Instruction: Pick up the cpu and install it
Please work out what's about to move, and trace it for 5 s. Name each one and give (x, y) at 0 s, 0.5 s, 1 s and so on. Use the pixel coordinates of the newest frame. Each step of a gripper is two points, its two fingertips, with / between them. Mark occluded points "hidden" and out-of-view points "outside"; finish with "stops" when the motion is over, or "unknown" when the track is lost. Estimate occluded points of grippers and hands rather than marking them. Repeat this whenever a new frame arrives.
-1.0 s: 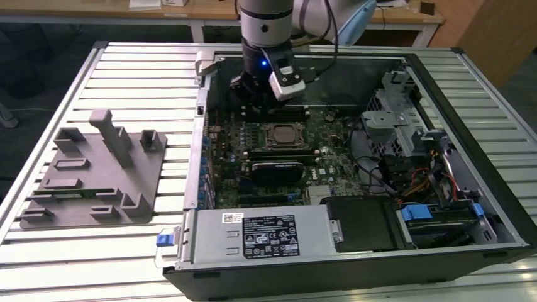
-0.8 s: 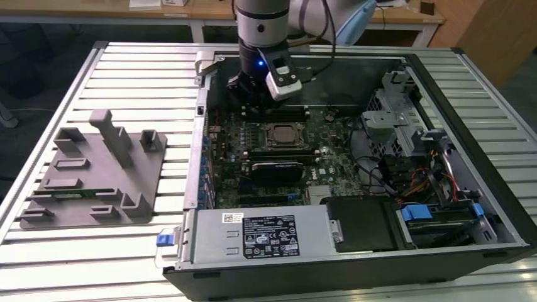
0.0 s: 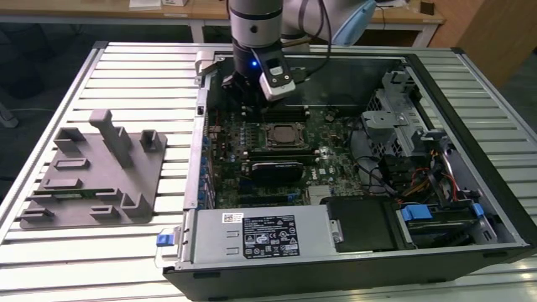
metal CPU socket lever: (256, 115) (257, 114) (258, 113) (259, 113) (260, 112) (262, 111) (265, 111) (268, 111) (272, 113) (276, 115) (279, 117)
gripper: (257, 119)/(256, 119) (254, 117)/(254, 117) (253, 113)/(252, 113) (252, 110)/(252, 110) (252, 107)/(252, 106) (252, 106)/(252, 106) (255, 106)/(254, 106) (260, 106)/(259, 106) (267, 106)/(267, 106) stops

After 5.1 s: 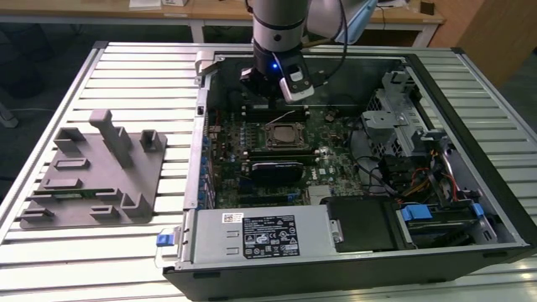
gripper: (271, 107)/(271, 107) (273, 108)/(272, 108) (274, 109)/(274, 109) (275, 110)/(274, 110) (275, 111)/(275, 111) (277, 112)/(277, 112) (279, 113)/(279, 112) (282, 113)/(282, 113) stops

